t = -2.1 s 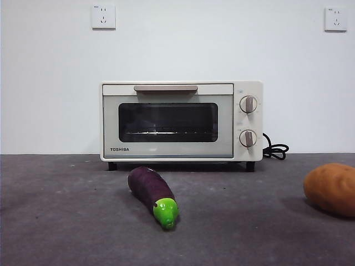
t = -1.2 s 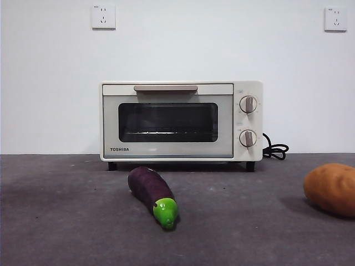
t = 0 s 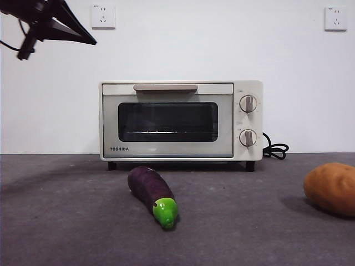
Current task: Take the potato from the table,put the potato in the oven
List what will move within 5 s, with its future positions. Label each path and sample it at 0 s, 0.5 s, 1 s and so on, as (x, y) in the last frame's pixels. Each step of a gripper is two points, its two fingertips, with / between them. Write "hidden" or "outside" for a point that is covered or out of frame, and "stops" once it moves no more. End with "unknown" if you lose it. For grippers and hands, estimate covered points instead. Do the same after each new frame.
toaster oven door: (168, 121) (168, 121) (168, 121) (168, 121) (168, 121) (167, 121) (166, 122) (165, 126) (164, 131) (163, 138) (162, 158)
left gripper: (95, 44)/(97, 42) (122, 50)/(124, 48) (141, 68)/(143, 66) (151, 85)/(154, 83) (149, 85)/(152, 84) (148, 87)/(151, 85) (144, 93)/(147, 92) (134, 106)/(137, 105) (127, 120)/(130, 118) (124, 129)/(127, 128) (120, 153)/(124, 152)

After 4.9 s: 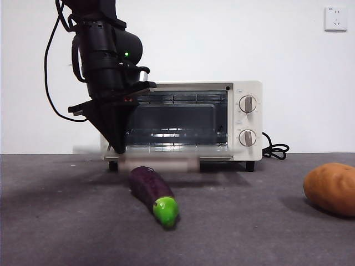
orange-brown potato: (334, 190) (334, 190) (334, 190) (334, 190) (334, 190) (336, 190) (326, 175) (257, 113) (192, 97) (164, 98) (171, 114)
left gripper: (119, 154)/(123, 152) (122, 150)/(125, 149) (122, 34)/(126, 33) outside outside outside outside outside outside outside outside
right gripper: outside outside outside (323, 54)/(354, 58) (293, 147)/(354, 149) (302, 184)/(354, 183) (303, 184)/(344, 177) (227, 117)/(284, 110) (170, 93)/(212, 105) (147, 92)/(179, 109) (156, 111)/(185, 122)

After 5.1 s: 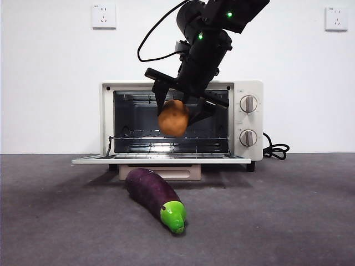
left gripper: outside outside outside outside outside outside (29, 122)/(33, 121) (54, 170)/(58, 168) (70, 180)/(73, 179) (73, 177)/(77, 175) (78, 167)/(81, 165)
right gripper: (159, 116)/(187, 126) (160, 115)/(188, 124) (163, 116)/(193, 125) (157, 112)/(202, 123) (166, 25)/(223, 36) outside outside outside outside outside outside

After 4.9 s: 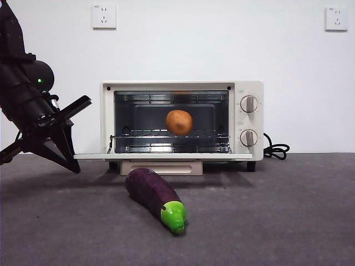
orange-brown potato: (179, 122) (179, 118) (176, 123) (174, 123) (174, 122) (175, 116) (175, 118) stops
toaster oven door: (164, 160) (165, 142) (164, 164) (163, 163) (164, 154) (166, 124) (168, 120) stops
left gripper: (77, 173)/(80, 171) (81, 145)/(84, 143) (77, 102)/(79, 100) (61, 147)/(64, 145) (82, 163)/(84, 161) (104, 117)/(106, 115) (107, 103)/(108, 101) (108, 96)/(110, 93) (103, 56)/(104, 53) outside outside

